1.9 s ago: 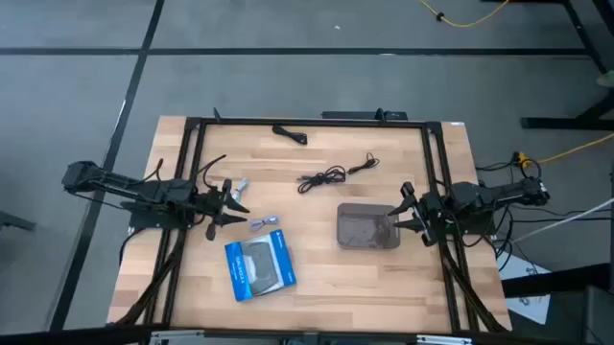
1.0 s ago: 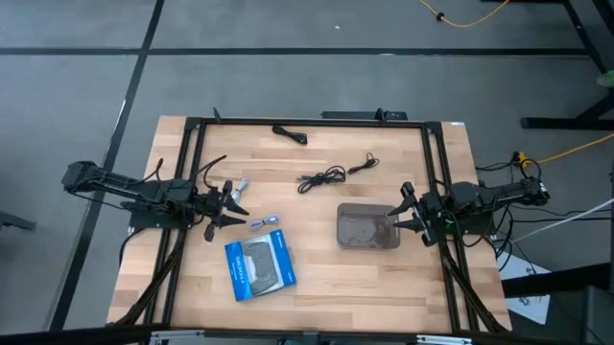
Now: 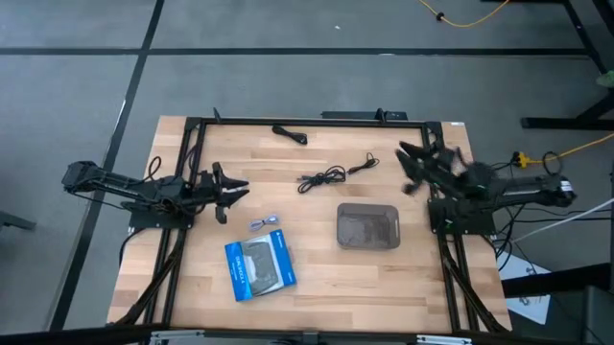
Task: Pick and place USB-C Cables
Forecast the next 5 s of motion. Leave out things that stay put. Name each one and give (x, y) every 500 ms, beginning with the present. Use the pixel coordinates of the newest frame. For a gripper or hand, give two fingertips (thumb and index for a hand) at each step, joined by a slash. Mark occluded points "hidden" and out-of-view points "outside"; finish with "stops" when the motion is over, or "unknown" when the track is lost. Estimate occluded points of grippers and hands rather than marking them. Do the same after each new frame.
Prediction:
small black coiled cable: (364, 164) (364, 164) (364, 164) (364, 164) (364, 164) (364, 164) (364, 164) (364, 164) hidden hidden (367, 213)
white coiled cable: (239, 191) (239, 191) (239, 191) (239, 191) (239, 191) (253, 186) (263, 183) (265, 186) (265, 189) hidden hidden
robot's left gripper: (249, 183)/(250, 190) (249, 183)/(250, 189) (249, 183)/(250, 189) (249, 182)/(250, 188) (239, 171)/(243, 175) (229, 196)/(234, 199) (263, 181)/(266, 187) (252, 182)/(255, 188) (252, 185)/(254, 191) (248, 182)/(250, 188) (254, 181)/(256, 187)
robot's right gripper: (394, 149)/(399, 143) (364, 161)/(369, 154) (357, 166)/(360, 159) (357, 167)/(360, 160) (358, 158)/(362, 152) (357, 158)/(362, 152) (357, 162)/(361, 155) (362, 171)/(364, 163) (359, 171)/(360, 168) (360, 172)/(362, 171) (367, 218)/(369, 213)

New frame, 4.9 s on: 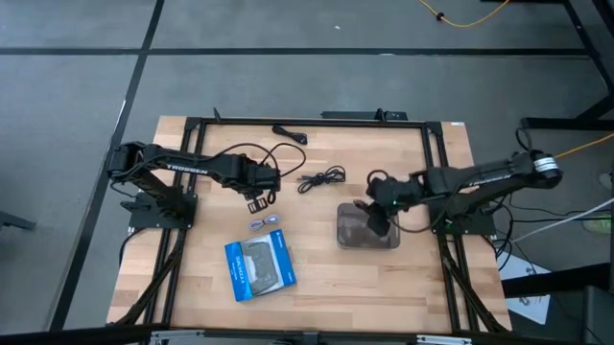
small black coiled cable: (367, 210) (364, 227) (363, 238) stops
white coiled cable: hidden hidden (262, 183) hidden hidden (358, 223) (354, 230) stops
robot's left gripper: (253, 181)/(256, 187) (268, 177)/(269, 183) (262, 181)/(261, 187) (264, 187)/(264, 188) (326, 199)/(326, 201) (358, 225)/(357, 230) (336, 205)/(334, 213) (275, 191)/(274, 200) (258, 200)/(259, 208) (255, 195)/(256, 203) (255, 195)/(257, 203)
robot's right gripper: (366, 213)/(367, 211) (361, 218)/(368, 205) (359, 215)/(365, 201) (359, 213)/(366, 201) (377, 144)/(392, 134) (396, 125)/(411, 115) (398, 114)/(415, 106) (340, 109)/(353, 101) (311, 144)/(317, 134) (318, 184)/(318, 173) (326, 184)/(328, 174)

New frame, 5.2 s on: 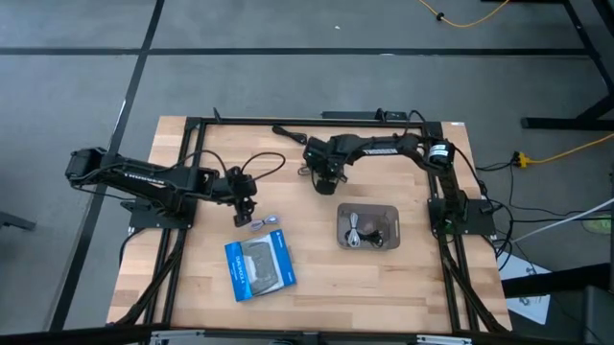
large black coiled cable: (321, 174) (342, 173) (363, 213) (363, 218) (364, 222) stops
lavender coiled cable: (264, 223) (264, 223) (264, 223) (264, 223) (264, 223) (265, 224) (284, 227) (315, 229) (346, 232) (363, 240) (363, 241)
robot's left gripper: (256, 195)/(258, 203) (258, 194)/(260, 202) (259, 194)/(261, 202) (260, 194)/(262, 202) (260, 208)/(262, 215) (264, 217)/(265, 225) (261, 219)/(262, 226) (291, 199)/(291, 200) (346, 215)/(346, 215) (359, 222)/(357, 229) (312, 177)/(310, 184)
robot's right gripper: (324, 176)/(325, 174) (350, 182)/(351, 179) (366, 224)/(367, 222) (362, 229)/(370, 221) (347, 203)/(355, 192) (350, 196)/(357, 184) (350, 196)/(358, 184) (352, 180)/(362, 169) (382, 139)/(396, 132) (389, 142)/(402, 134) (397, 138)/(410, 130)

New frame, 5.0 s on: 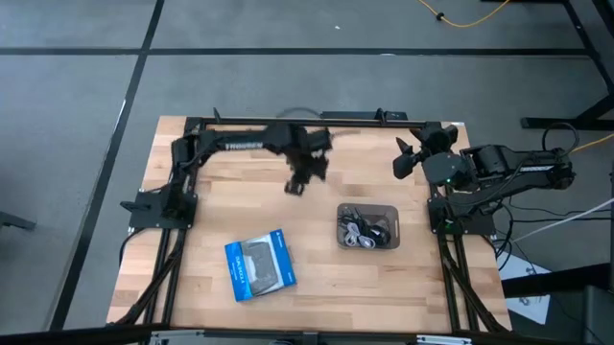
tightly bundled black cable: hidden (290, 134) (290, 134) (289, 134) (288, 135) (294, 143) (314, 161) (325, 174) (324, 173) (323, 172) (312, 179)
human hand: outside (228, 321)/(229, 308) (247, 322)/(247, 309) (255, 329)/(254, 316) (260, 333)/(259, 321) outside outside outside outside outside outside
robot's left gripper: (312, 177)/(310, 184) (282, 125)/(280, 131) (298, 136)/(297, 142) (299, 131)/(299, 136) (292, 141)/(293, 147) (295, 144)/(295, 144) (326, 165)/(326, 165) (325, 157)/(325, 157) (313, 156)/(311, 163) (319, 163)/(314, 172) (308, 179)/(308, 180)
robot's right gripper: (397, 138)/(410, 130) (395, 140)/(408, 132) (391, 143)/(404, 135) (390, 147)/(403, 138) (391, 149)/(403, 139) (390, 150)/(402, 141) (391, 148)/(404, 139) (390, 152)/(402, 143) (391, 153)/(403, 143) (392, 153)/(404, 144) (390, 159)/(401, 149)

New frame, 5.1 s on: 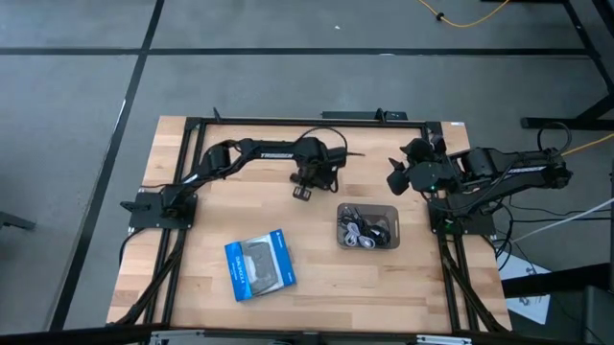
tightly bundled black cable: (309, 181) (337, 207) (360, 229) (360, 232) (358, 239) stops
robot's left gripper: (309, 182)/(308, 184) (337, 202)/(336, 205) (365, 223)/(365, 225) (365, 218)/(365, 228) (334, 201)/(334, 213) (257, 183)/(258, 196) (247, 204)/(243, 216) (243, 209)/(238, 220) (246, 205)/(241, 216) stops
robot's right gripper: (390, 159)/(401, 150) (397, 148)/(410, 139) (406, 144)/(418, 136) (406, 147)/(418, 140) (402, 162)/(411, 153) (395, 190)/(398, 179) (399, 238)/(391, 223) (392, 235)/(384, 220) (384, 227)/(379, 213) (386, 214)/(383, 200) (387, 215)/(383, 203)

